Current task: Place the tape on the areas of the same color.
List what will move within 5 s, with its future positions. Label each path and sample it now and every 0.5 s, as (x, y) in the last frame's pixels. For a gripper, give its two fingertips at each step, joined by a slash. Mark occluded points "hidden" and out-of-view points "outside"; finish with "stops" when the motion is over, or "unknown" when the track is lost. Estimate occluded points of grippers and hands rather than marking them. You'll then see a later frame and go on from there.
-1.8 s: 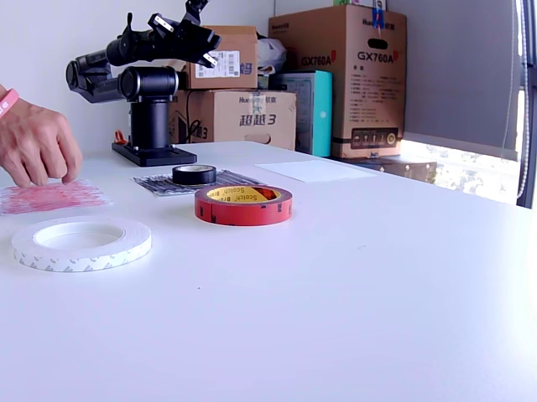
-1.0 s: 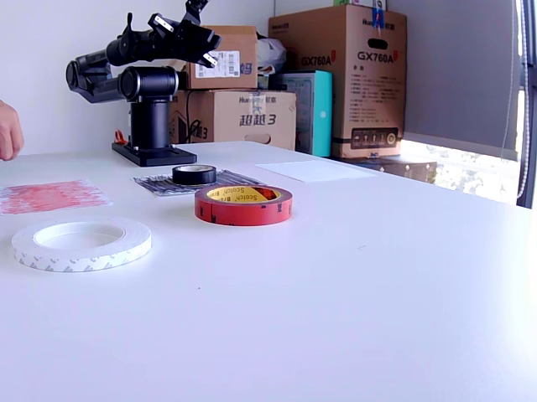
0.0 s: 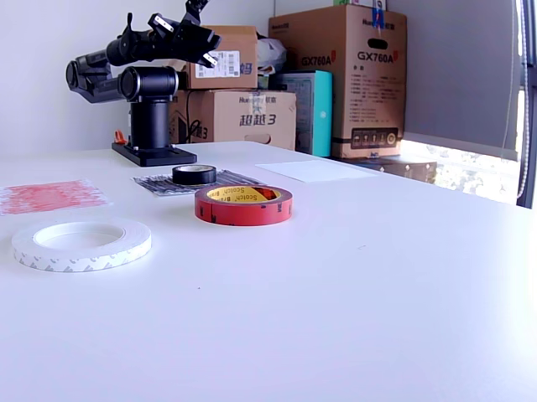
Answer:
black robot gripper: (211, 37)/(217, 42) (210, 39)/(217, 44) (209, 40)/(216, 46) outside outside outside outside (244, 57)/(257, 57) (209, 124)/(227, 124) (188, 152)/(214, 152) (168, 180)/(202, 180)

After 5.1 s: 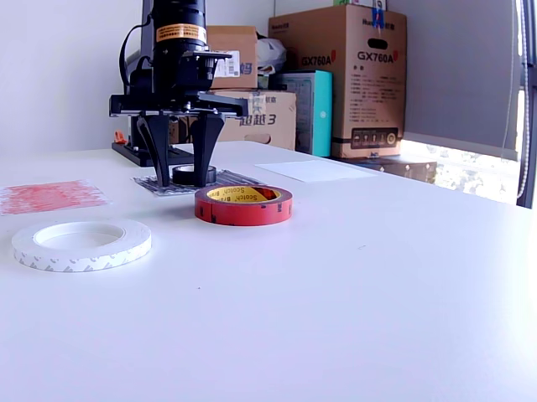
red tape roll: (243, 205) (244, 205) (244, 205) (245, 202) (252, 188) (183, 177) (65, 167) (8, 169) (26, 177) (47, 181) (50, 183)
black robot gripper: (164, 186)/(200, 186) (172, 193)/(207, 193) (181, 201)/(215, 200) (190, 204)/(221, 203) (200, 191)/(222, 189) (143, 177)/(156, 176) (41, 163)/(44, 163) (0, 162)/(0, 163) (3, 172)/(12, 173) (9, 177)/(23, 178) (11, 171)/(26, 172)

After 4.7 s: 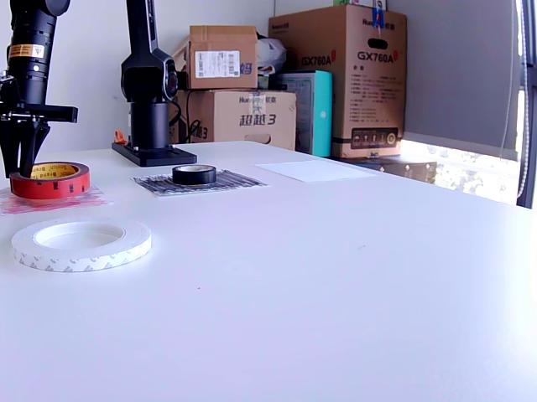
black robot gripper: (11, 178)/(25, 178) (11, 167)/(27, 168) (10, 156)/(29, 158) (15, 109)/(36, 111) (27, 49)/(52, 49) (41, 139)/(64, 137) (40, 163)/(59, 160) (44, 182)/(59, 180) (50, 190)/(64, 188) (55, 186)/(70, 183) (45, 185)/(60, 180)

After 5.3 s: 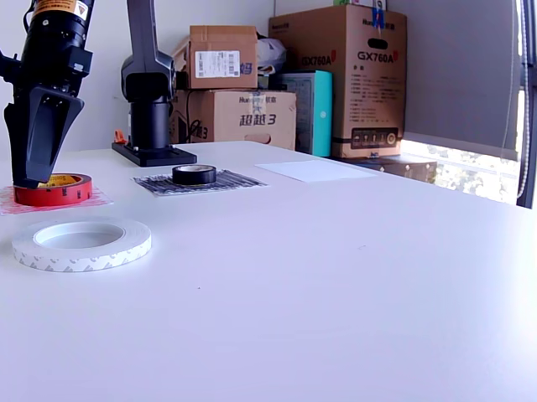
white tape roll: (81, 245) (81, 245) (81, 245) (81, 245) (81, 245) (78, 245) (78, 245) (75, 243) (71, 241) (127, 164) (233, 82)
black robot gripper: (24, 188)/(38, 181) (35, 174)/(46, 170) (54, 177)/(60, 176) (58, 213)/(68, 217) (53, 209)/(65, 214) (51, 220)/(65, 234) (51, 220)/(65, 233) (53, 222)/(63, 232) (55, 224)/(60, 230) (101, 163)/(110, 165) (189, 96)/(206, 94)

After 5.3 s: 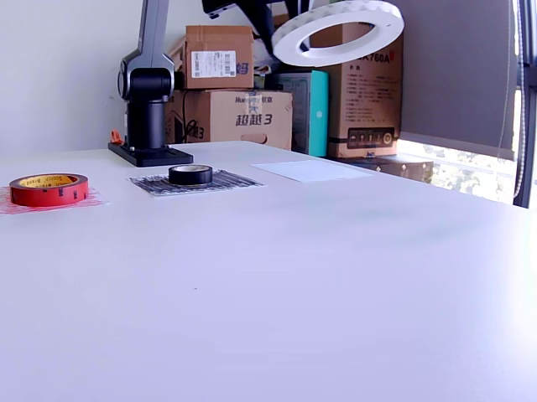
white tape roll: (337, 33) (338, 62) (338, 90) (339, 118) (318, 126) (304, 136) (303, 143) (307, 149) (308, 157) (315, 161) (312, 165)
black robot gripper: (277, 55)/(303, 49) (293, 76)/(313, 72) (310, 98)/(323, 94) (326, 119)/(333, 116) (324, 123)/(322, 122) (321, 132)/(316, 131) (322, 141)/(317, 140) (326, 148)/(321, 147) (326, 157)/(320, 155) (333, 160)/(327, 158) (331, 162)/(321, 162)

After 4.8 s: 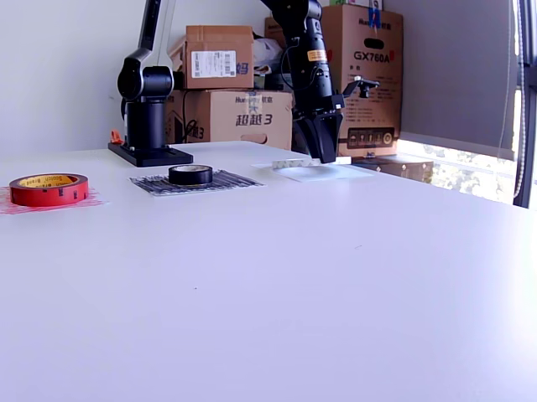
black robot gripper: (329, 162)/(322, 161) (333, 162)/(320, 163) (362, 111)/(346, 121) (335, 47)/(326, 66) outside outside (207, 5)/(214, 10) (201, 28)/(207, 34) (201, 41)/(207, 47) stops

